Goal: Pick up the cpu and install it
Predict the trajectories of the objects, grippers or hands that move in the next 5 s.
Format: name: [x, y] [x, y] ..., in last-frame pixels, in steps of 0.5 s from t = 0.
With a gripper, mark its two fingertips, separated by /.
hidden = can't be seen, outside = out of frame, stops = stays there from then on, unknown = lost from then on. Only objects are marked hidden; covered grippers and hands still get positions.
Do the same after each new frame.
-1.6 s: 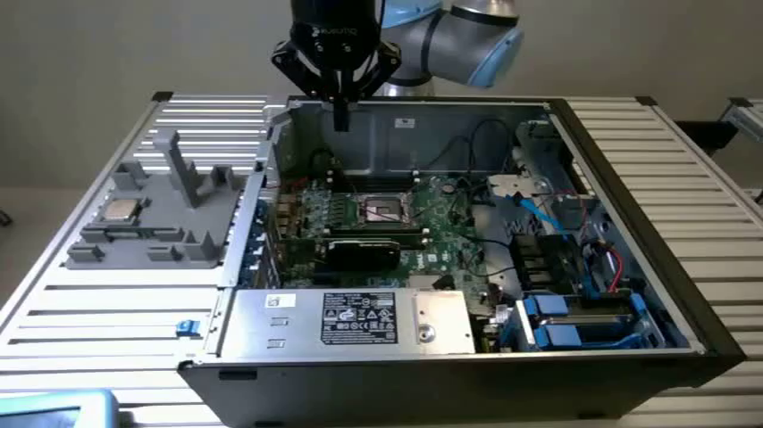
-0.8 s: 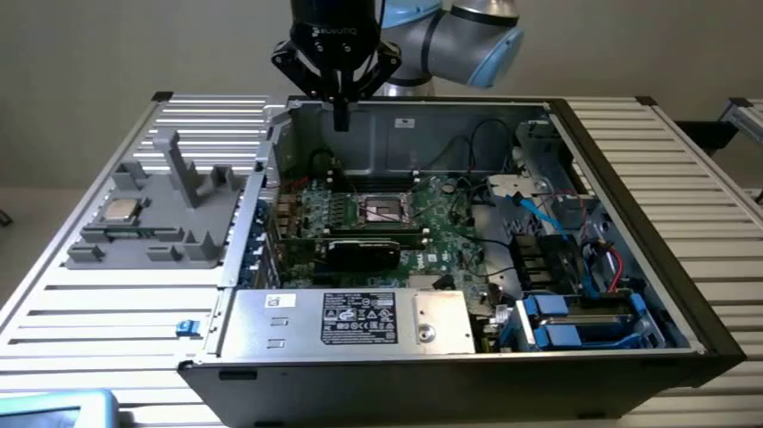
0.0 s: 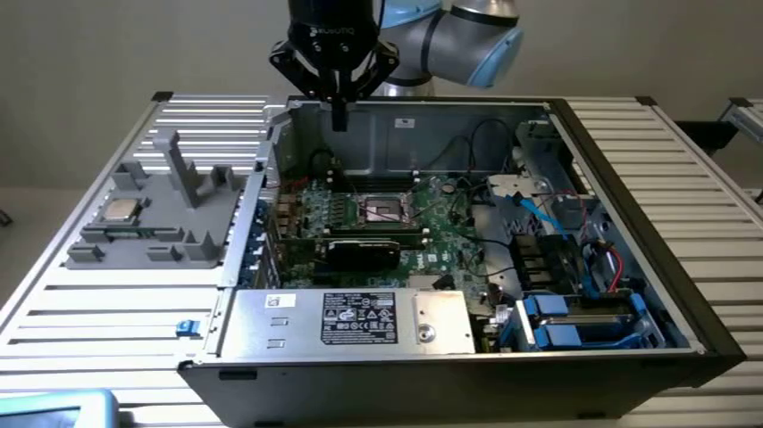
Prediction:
gripper: [340, 128]/[339, 128] [320, 128]/[320, 128] [301, 128]/[300, 128] [280, 128]/[280, 128] [260, 128]/[260, 128] [240, 128]/[240, 128] [220, 128]/[220, 128] [200, 129]/[199, 128] [179, 129]/[179, 129] [159, 129]/[158, 129] [138, 129]/[137, 129]

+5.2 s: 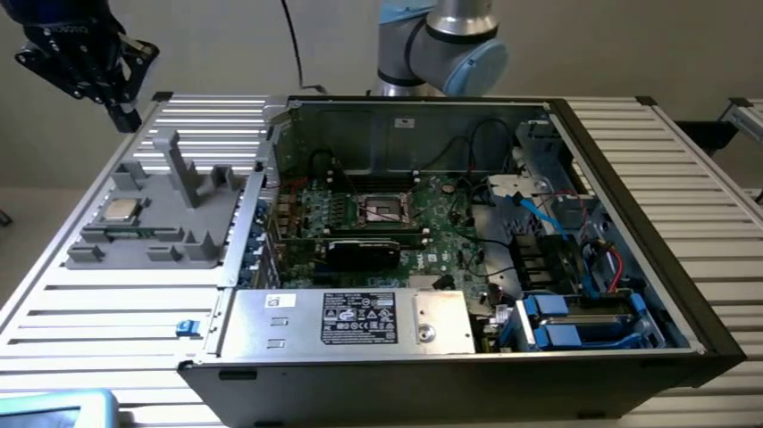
gripper: [131, 128]/[130, 128] [125, 122]/[125, 122] [112, 119]/[111, 119] [96, 118]/[95, 118] [79, 116]/[79, 116] [64, 114]/[63, 114] [56, 112]/[56, 112] [56, 112]/[55, 112] [60, 109]/[60, 109] stops

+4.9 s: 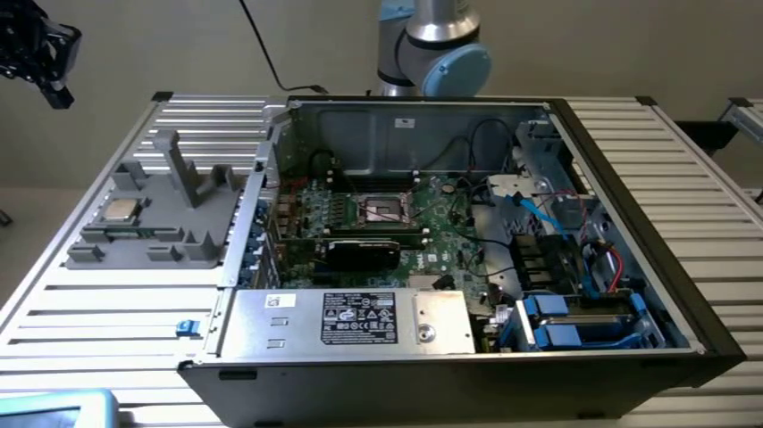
gripper: [64, 105]/[64, 105] [64, 105]/[64, 105] [64, 105]/[64, 105] [69, 105]/[60, 105] [77, 104]/[51, 105] [84, 102]/[40, 103] [88, 104]/[35, 105] [86, 109]/[32, 110] [86, 114]/[32, 114] [89, 120]/[36, 120] [93, 127]/[40, 126]

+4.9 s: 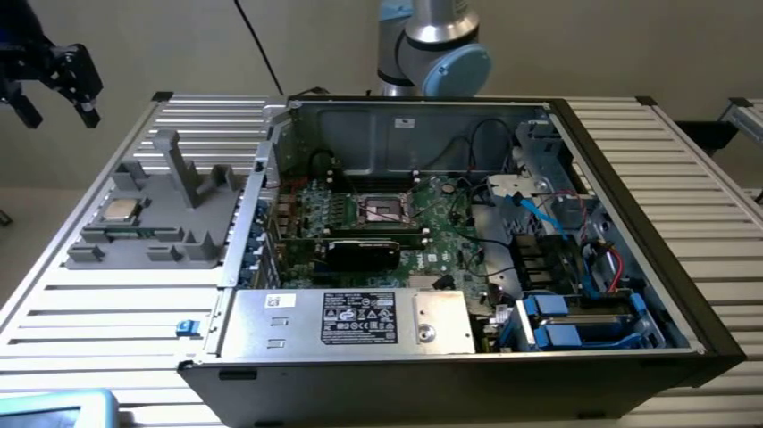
gripper: [92, 126]/[39, 125] [95, 132]/[42, 132] [96, 137]/[44, 137] [95, 142]/[43, 142] [99, 147]/[48, 147] [103, 153]/[53, 152] [107, 158]/[57, 158] [110, 162]/[61, 162] [110, 163]/[61, 163] [113, 168]/[64, 168] [116, 173]/[68, 173]

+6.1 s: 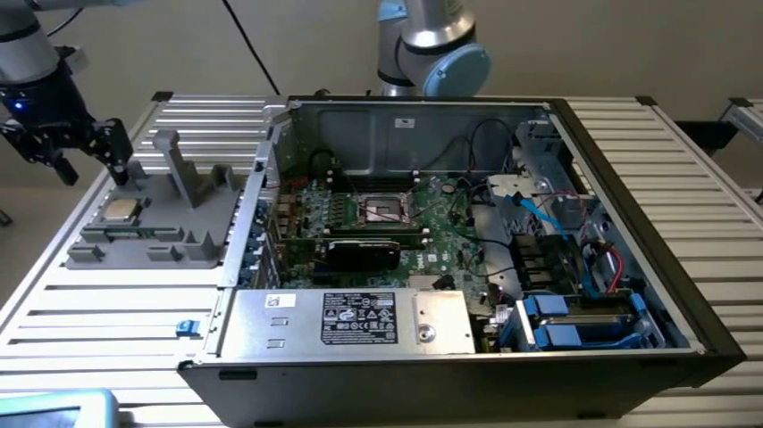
gripper: [122, 183]/[75, 183] [123, 190]/[78, 189] [127, 194]/[82, 193] [130, 197]/[85, 196] [133, 200]/[89, 200] [137, 204]/[94, 203] stops

